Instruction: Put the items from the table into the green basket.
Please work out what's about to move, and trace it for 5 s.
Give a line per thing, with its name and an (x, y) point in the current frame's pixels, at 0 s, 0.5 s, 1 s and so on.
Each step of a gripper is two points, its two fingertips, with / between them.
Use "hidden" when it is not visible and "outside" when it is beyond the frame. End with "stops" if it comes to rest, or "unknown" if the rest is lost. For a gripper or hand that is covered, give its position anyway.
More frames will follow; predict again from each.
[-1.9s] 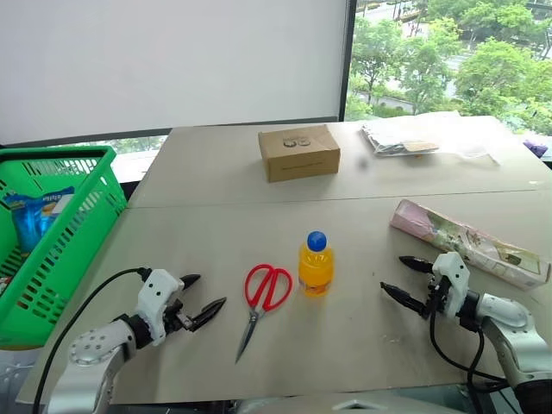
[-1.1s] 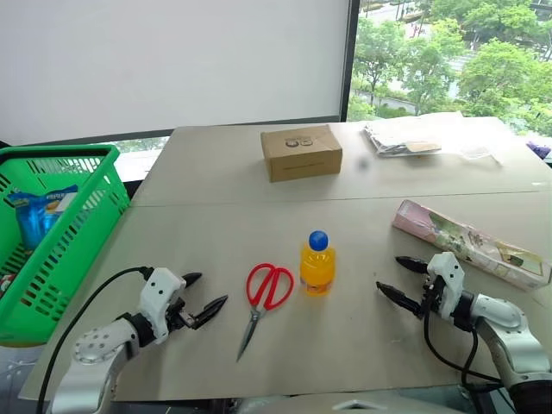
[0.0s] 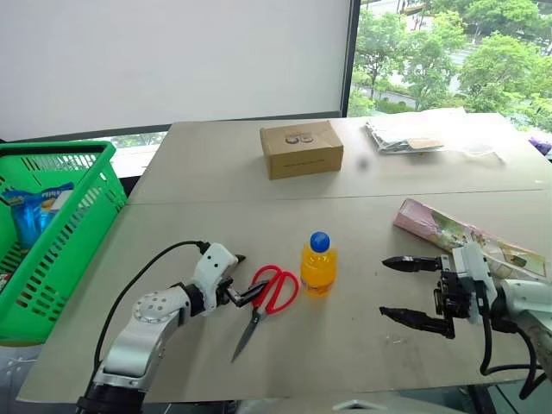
red-handled scissors: (265, 306) (248, 303) (237, 241) (228, 167) (221, 165) (214, 175) (229, 172) (235, 171) (235, 171) (235, 171) (228, 171)
orange juice bottle with blue cap: (317, 265) (317, 265) (317, 265) (318, 266) (308, 267) (299, 265) (310, 264) (314, 262) (317, 257) (314, 250) (182, 135)
long pink snack package: (469, 244) (469, 244) (469, 244) (473, 242) (460, 236) (447, 232) (459, 235) (464, 236) (464, 236) (464, 236) (460, 235)
left gripper: (246, 257)/(269, 282) (254, 267)/(260, 272) (224, 212)/(231, 215) (211, 142)/(215, 145) (211, 134)/(231, 141) (228, 204)/(246, 225) (276, 240)/(289, 269) (307, 253)/(317, 287) (317, 252)/(330, 284) (316, 249)/(328, 274) (186, 141)/(207, 148)
right gripper: (382, 262)/(379, 309) (380, 270)/(382, 322) (384, 229)/(375, 273) (391, 184)/(369, 214) (399, 183)/(373, 209) (398, 200)/(376, 229) (386, 221)/(371, 255) (377, 239)/(368, 276) (372, 250)/(365, 290) (370, 251)/(363, 291) (361, 212)/(348, 250)

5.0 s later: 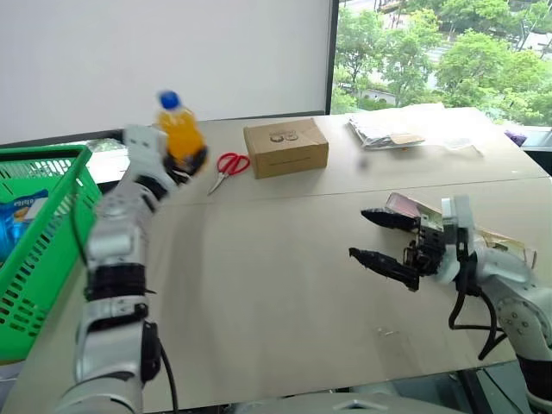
red-handled scissors: (228, 171) (239, 167) (249, 166) (249, 167) (236, 170) (233, 171) (233, 171) (224, 173) hidden hidden (219, 174)
orange juice bottle with blue cap: (182, 135) (10, 114) hidden hidden hidden hidden hidden hidden (6, 317) stops
long pink snack package: (460, 235) (471, 242) (477, 247) (476, 246) (466, 237) (465, 233) (467, 231) (442, 228) (306, 131) (274, 159) (244, 138)
left gripper: (186, 141)/(207, 148) (13, 123)/(44, 128) (20, 135)/(60, 136) (102, 149)/(143, 150) (195, 170)/(220, 194) (233, 181)/(251, 214) (232, 179)/(250, 212) (234, 173)/(252, 204) (279, 148)/(295, 161) (276, 147)/(294, 155) (243, 127)/(262, 132)
right gripper: (361, 212)/(348, 250) (335, 168)/(322, 206) (330, 172)/(319, 212) (354, 181)/(339, 217) (425, 200)/(405, 228) (456, 212)/(436, 233) (459, 218)/(446, 234) (436, 219)/(426, 229) (307, 158)/(302, 165) (284, 186)/(275, 194) (325, 185)/(311, 207)

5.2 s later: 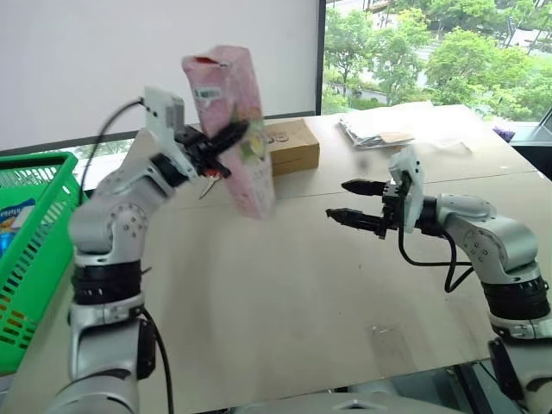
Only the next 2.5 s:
red-handled scissors: (219, 174) (222, 170) (239, 165) (243, 165) (244, 165) (238, 170)
orange juice bottle with blue cap: (5, 317) hidden (25, 290) (30, 284) (30, 284) (21, 301)
long pink snack package: (232, 129) (65, 4) (1, 105) (3, 159) (13, 191) (11, 203)
left gripper: (229, 119)/(249, 122) outside outside outside outside (182, 186)/(215, 202)
right gripper: (342, 185)/(326, 212) (312, 171)/(298, 207) (296, 148)/(281, 189) (296, 147)/(282, 188) (302, 150)/(287, 189) (349, 191)/(332, 221)

